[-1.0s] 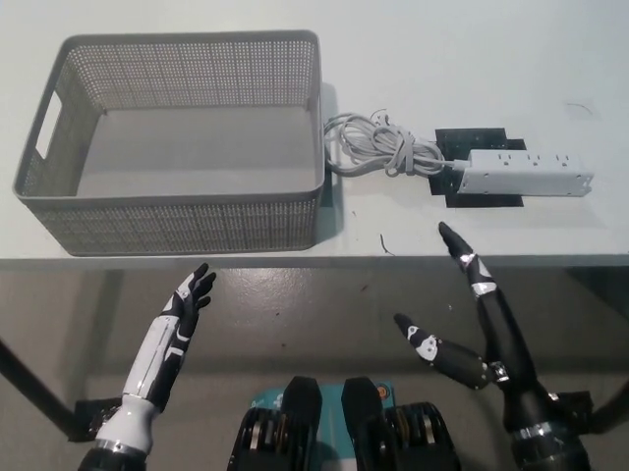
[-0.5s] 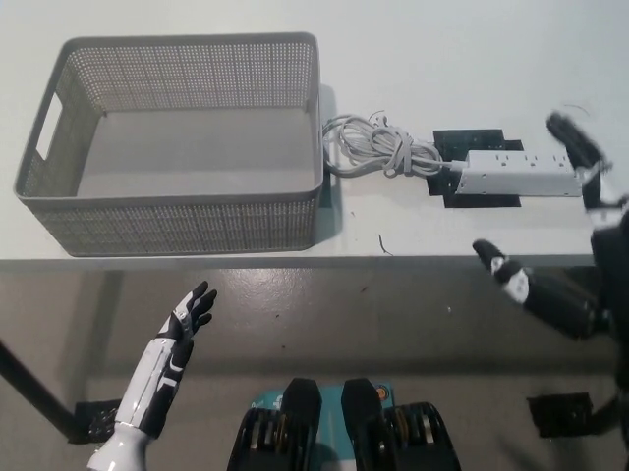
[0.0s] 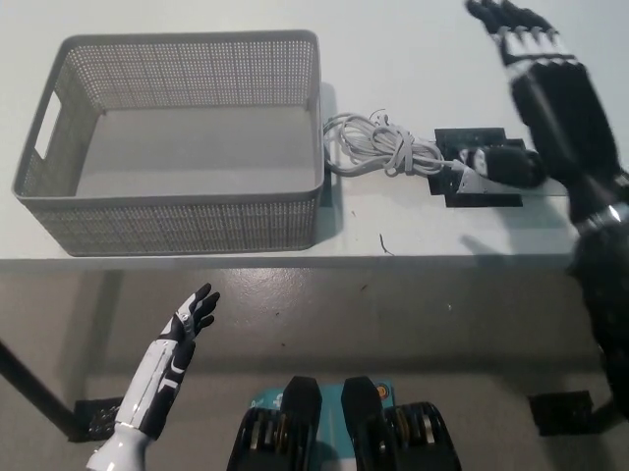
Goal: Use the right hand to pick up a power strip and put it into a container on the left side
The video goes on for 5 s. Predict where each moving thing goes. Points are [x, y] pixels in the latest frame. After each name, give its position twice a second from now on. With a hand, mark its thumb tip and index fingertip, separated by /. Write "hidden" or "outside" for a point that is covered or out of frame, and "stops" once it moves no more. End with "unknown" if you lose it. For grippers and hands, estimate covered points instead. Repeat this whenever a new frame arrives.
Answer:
white power strip with bundled cord: [464, 162] [464, 162] [464, 162] [464, 162] [464, 163] [463, 167] [466, 161] [471, 97] [438, 45] [358, 20] [250, 23]
left robot hand: [189, 322]/[208, 285] [188, 320]/[207, 283] [189, 319]/[209, 282] [190, 321]/[210, 285] [190, 320]/[211, 284] [191, 315]/[212, 279] [192, 312]/[214, 275] [192, 312]/[215, 276] [194, 314]/[216, 278] [194, 316]/[216, 281] [199, 319]/[222, 284]
right robot hand: [462, 155]/[469, 4] [447, 157]/[421, 43] [453, 185]/[436, 90] [449, 192]/[438, 95] [442, 192]/[433, 101] [447, 187]/[439, 122] [452, 157]/[448, 74] [461, 106]/[450, 35] outside outside outside

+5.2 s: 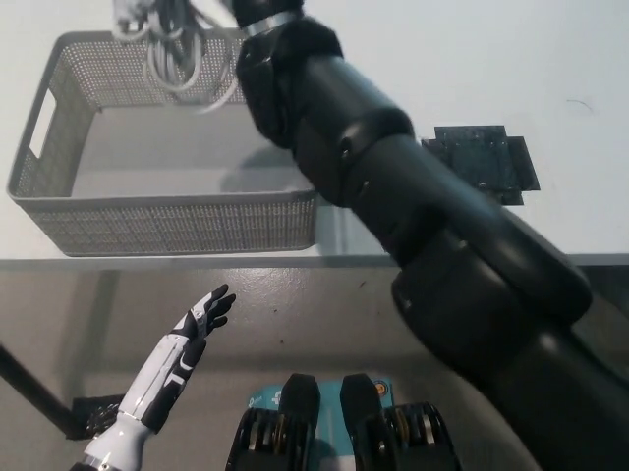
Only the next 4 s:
white power strip with bundled cord: [199, 31] [192, 64] [221, 95] [225, 124] [222, 151] [224, 149] [218, 145] [183, 146] [183, 146]
left robot hand: [202, 320]/[226, 286] [211, 318]/[235, 284] [215, 316]/[241, 284] [218, 317]/[244, 285] [221, 318]/[248, 287] [223, 320]/[249, 288] [225, 322]/[251, 291] [232, 326]/[259, 296] [238, 331]/[265, 301]
right robot hand: outside outside [215, 57]/[202, 10] [202, 97]/[190, 46] [186, 147]/[175, 90] [197, 154]/[183, 109] [208, 154]/[191, 116] outside outside

